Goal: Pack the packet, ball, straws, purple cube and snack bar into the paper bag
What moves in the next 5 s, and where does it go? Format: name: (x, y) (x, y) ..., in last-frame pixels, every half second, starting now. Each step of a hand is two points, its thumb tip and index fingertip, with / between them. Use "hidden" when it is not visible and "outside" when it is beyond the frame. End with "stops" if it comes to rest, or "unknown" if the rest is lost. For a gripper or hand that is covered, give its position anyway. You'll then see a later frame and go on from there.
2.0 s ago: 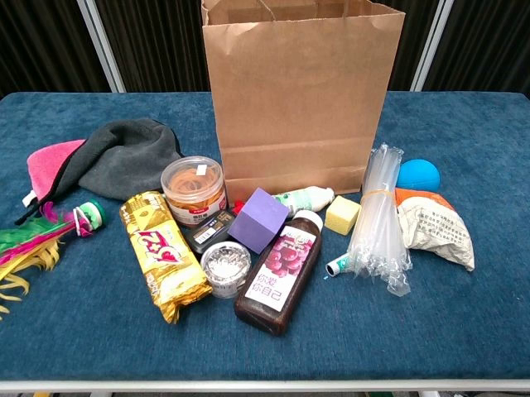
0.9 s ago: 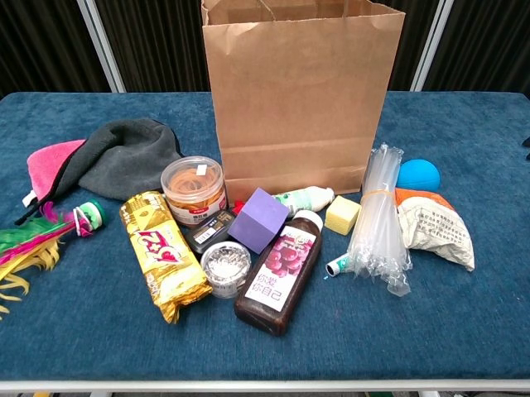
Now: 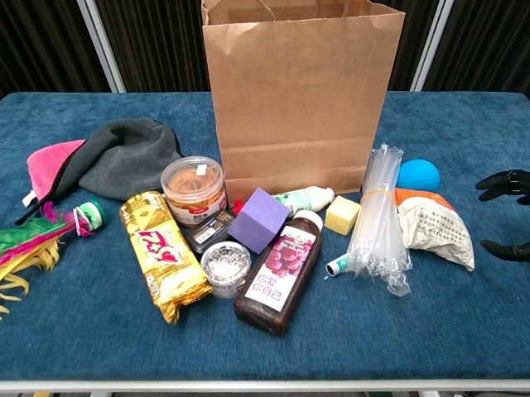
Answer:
white and orange packet: (432, 226) (432, 226) (430, 224) (448, 212) (489, 150) hidden (292, 13) hidden hidden hidden hidden
right robot hand: (480, 242)/(479, 198) (455, 246)/(457, 201) (444, 242)/(444, 206) (461, 215)/(460, 196) (507, 157)/(507, 132) outside outside outside outside (473, 185)/(475, 150) (440, 198)/(442, 161)

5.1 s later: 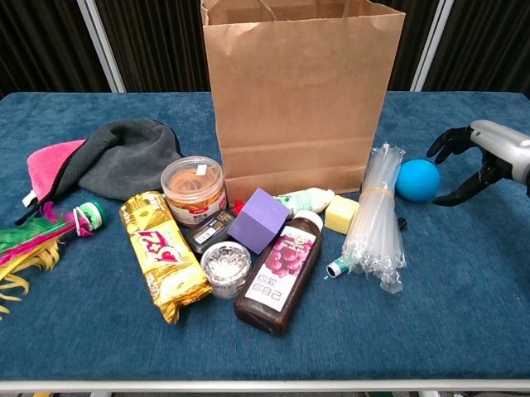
blue ball: (417, 179) (417, 179) (418, 178) (426, 144) (445, 68) hidden hidden hidden hidden hidden hidden
right robot hand: (433, 201)/(436, 163) (415, 205)/(418, 166) (408, 202)/(411, 166) (416, 168)/(420, 131) (431, 98)/(437, 55) outside outside outside (486, 173)/(445, 109) (455, 232)/(394, 180) (407, 245)/(351, 204)

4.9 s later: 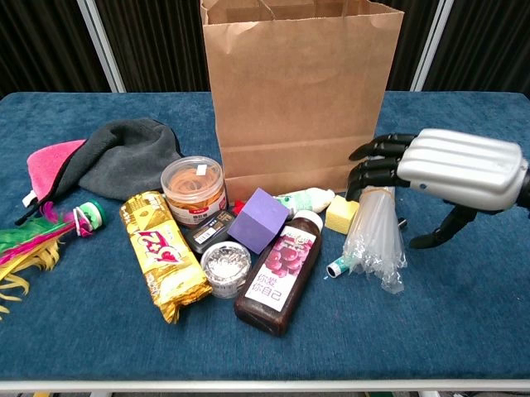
bundle of clear straws: (376, 218) (379, 221) (391, 185) hidden hidden hidden (274, 5) (264, 21) (241, 36) stops
right robot hand: (409, 245)/(348, 200) (399, 248)/(362, 219) (413, 213)/(389, 187) outside outside outside outside outside outside outside (316, 185)/(248, 107)

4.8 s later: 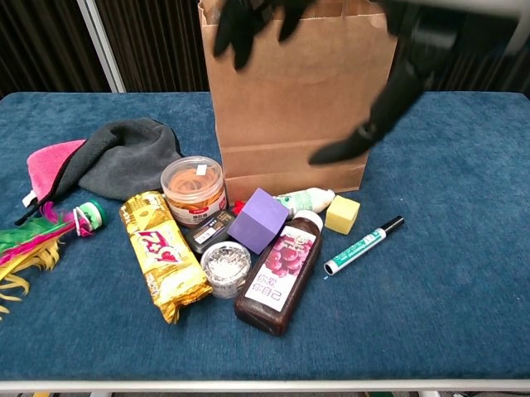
purple cube: (258, 220) (258, 220) (258, 220) (258, 220) (257, 217) (254, 208) (212, 139) (132, 15) hidden hidden hidden
right robot hand: (310, 161)/(238, 69) (325, 222)/(263, 163) (308, 233)/(251, 176) (291, 241)/(240, 186) (275, 240)/(233, 195) (261, 230)/(231, 196) (219, 166)/(190, 126) (144, 51)/(112, 0) outside outside outside

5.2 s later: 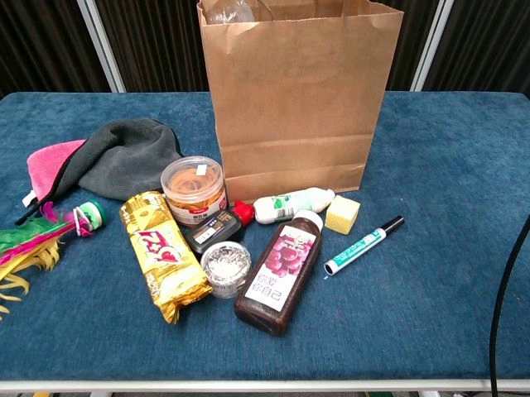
gold-wrapped snack bar: (163, 255) (163, 255) (163, 255) (163, 255) (163, 255) (163, 255) (165, 255) (163, 256) (161, 256) (149, 263) (141, 251)
left robot hand: outside outside outside (0, 252)/(68, 198) (43, 289)/(129, 251) (104, 270)/(176, 246) (123, 270)/(192, 250) (128, 266)/(194, 247) (130, 267)/(192, 247) (121, 270)/(178, 250) (116, 259)/(168, 236)

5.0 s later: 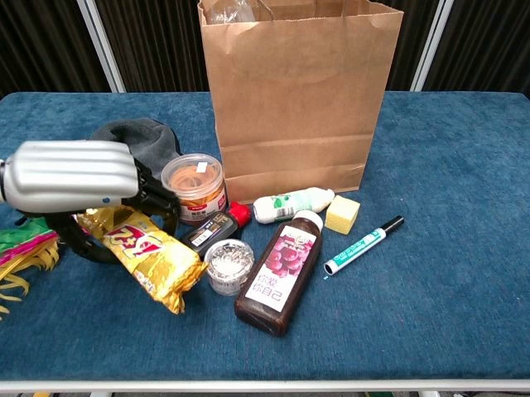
gold-wrapped snack bar: (141, 251) (93, 160) (62, 18) hidden hidden hidden hidden hidden hidden (291, 12) hidden
left robot hand: (116, 259)/(168, 236) (66, 172)/(126, 147) outside outside outside outside outside outside outside outside outside

